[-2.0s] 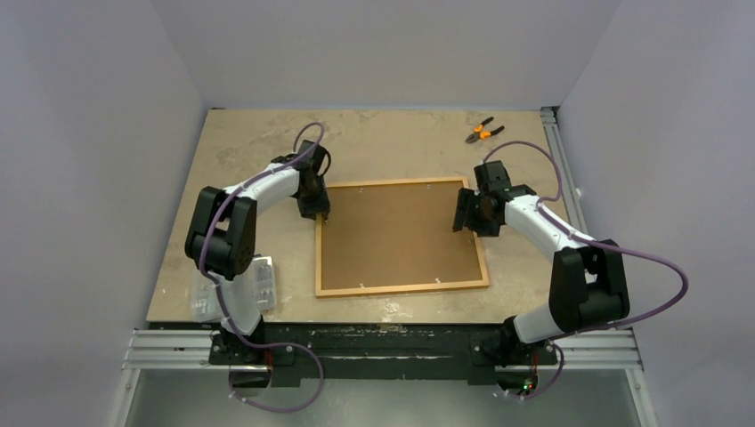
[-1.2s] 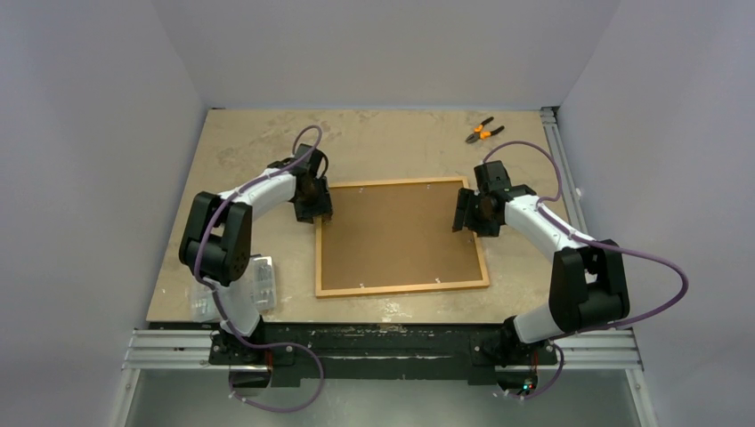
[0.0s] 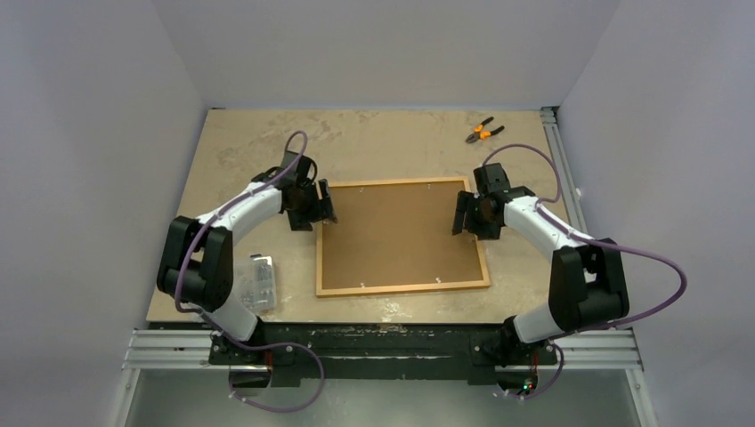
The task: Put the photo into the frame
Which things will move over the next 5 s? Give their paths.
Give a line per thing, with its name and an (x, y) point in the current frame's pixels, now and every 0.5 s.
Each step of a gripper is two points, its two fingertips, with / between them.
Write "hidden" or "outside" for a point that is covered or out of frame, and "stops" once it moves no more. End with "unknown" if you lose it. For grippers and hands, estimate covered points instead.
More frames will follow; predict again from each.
orange wooden picture frame: (399, 235) (399, 235) (399, 235) (396, 233) (391, 231) (386, 230) (380, 228) (374, 223) (369, 220) (366, 218) (363, 213)
robot's left gripper: (314, 228)/(335, 221) (316, 261)/(335, 252) (317, 243)/(337, 234) (309, 260)/(330, 253) (311, 250)/(331, 242) (297, 236)/(322, 231) (332, 249)/(361, 261) (370, 260)/(391, 290) (379, 260)/(397, 289) (386, 257)/(391, 264) (376, 246)/(379, 251)
robot's right gripper: (455, 231)/(475, 236) (455, 239)/(476, 244) (441, 243)/(464, 247) (463, 239)/(487, 248) (445, 254)/(469, 259) (445, 258)/(463, 262) (451, 262)/(451, 262) (449, 251)/(450, 251) (447, 244)/(448, 244) (443, 241)/(444, 241) (427, 219)/(451, 229)

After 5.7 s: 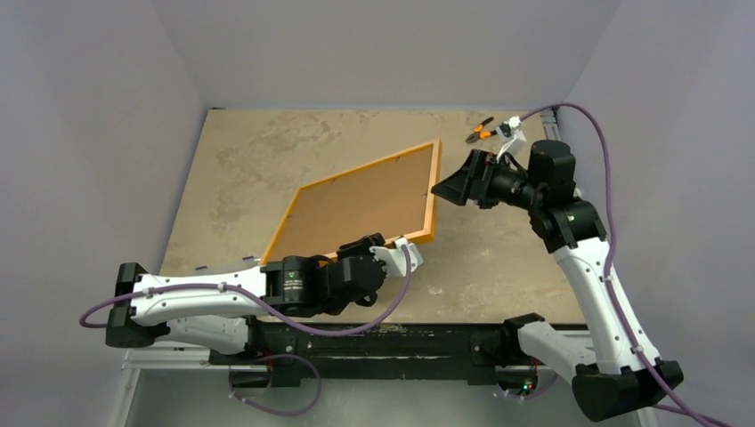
orange wooden picture frame: (359, 206) (366, 200) (373, 214) (380, 220) (386, 226) (380, 220) (363, 203) (362, 195) (372, 201) (374, 216) (375, 218)
robot's left gripper: (372, 240)/(376, 247) (371, 236)/(375, 245) (370, 242)/(375, 253) (377, 250)/(381, 262) (382, 246)/(387, 258) (375, 218)/(398, 256) (347, 210)/(374, 242) (365, 254)/(392, 274) (375, 274)/(403, 290) (377, 279)/(404, 291) (387, 282)/(411, 295)
robot's right gripper: (434, 187)/(454, 188) (446, 221)/(468, 184) (440, 243)/(450, 199) (423, 259)/(418, 224) (420, 249)/(420, 243) (416, 237)/(416, 230) (413, 197)/(416, 194) (435, 205)/(438, 205) (441, 218)/(451, 222) (449, 232)/(466, 239) (456, 233)/(476, 242)

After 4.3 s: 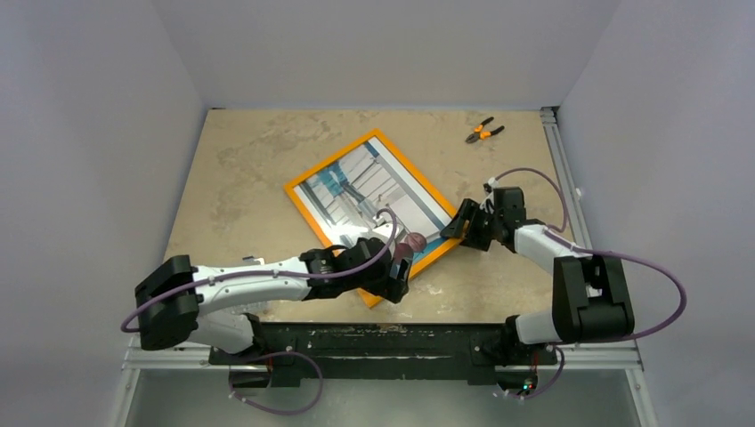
orange wooden picture frame: (374, 216) (375, 218) (373, 219) (367, 233) (367, 242) (368, 239) (370, 235) (390, 224) (391, 224) (393, 221) (396, 217)
robot's left gripper: (379, 274)/(406, 287) (384, 281)/(409, 294) (391, 287)/(416, 299) (418, 292)/(441, 307) (423, 280)/(448, 297) (374, 239)/(401, 249) (347, 248)/(376, 254) (317, 248)/(348, 248) (297, 254)/(325, 251) (312, 256)/(319, 255) (336, 276)/(342, 276)
robot's right gripper: (444, 233)/(459, 240) (458, 232)/(479, 240) (433, 244)/(451, 256) (426, 225)/(444, 237) (435, 222)/(456, 232) (433, 252)/(450, 257) (441, 244)/(444, 245) (464, 216)/(485, 219) (460, 245)/(482, 252) (450, 237)/(470, 245) (451, 204)/(472, 208)

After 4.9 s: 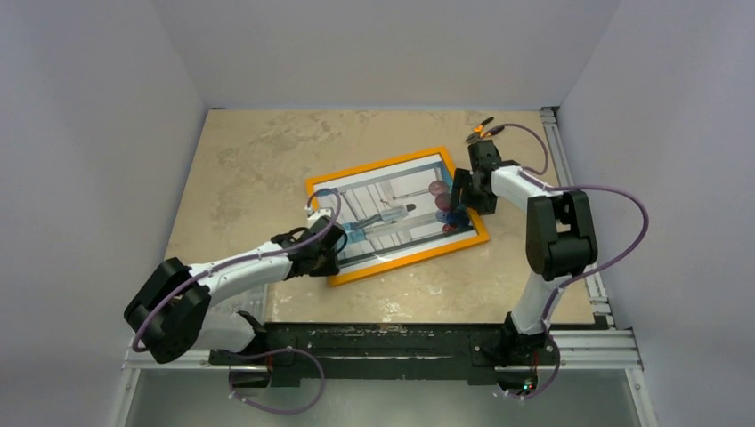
orange wooden picture frame: (396, 215) (395, 231) (396, 233) (386, 227) (383, 225) (380, 221) (380, 218) (389, 222) stops
robot's left gripper: (332, 272)/(338, 271) (363, 307)/(392, 311) (354, 288)/(386, 293) (344, 276)/(378, 282) (340, 274)/(374, 279) (337, 274)/(371, 279) (328, 275)/(362, 278) (319, 266)/(351, 263) (299, 243)/(329, 234) (306, 242)/(334, 232) (330, 265)/(359, 260)
robot's right gripper: (451, 208)/(472, 212) (448, 186)/(471, 191) (459, 247)/(480, 255) (438, 250)/(458, 257) (427, 244)/(445, 253) (429, 239)/(437, 242) (435, 230)/(442, 231) (449, 226)/(471, 226) (436, 249)/(457, 256) (421, 236)/(441, 244) (430, 218)/(451, 225)

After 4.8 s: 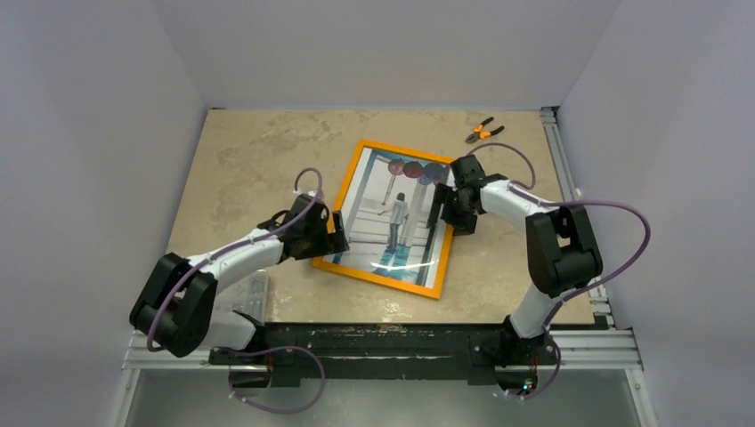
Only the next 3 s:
robot's left gripper: (320, 255)/(348, 250) (335, 268)/(364, 263) (327, 256)/(357, 252) (299, 220)/(327, 219) (251, 218)/(288, 212) (226, 231)/(259, 219) (234, 211)/(267, 202)
robot's right gripper: (427, 225)/(448, 233) (432, 212)/(453, 219) (438, 207)/(461, 214) (449, 203)/(478, 210) (470, 213)/(502, 218) (479, 225)/(512, 228) (492, 203)/(523, 211)

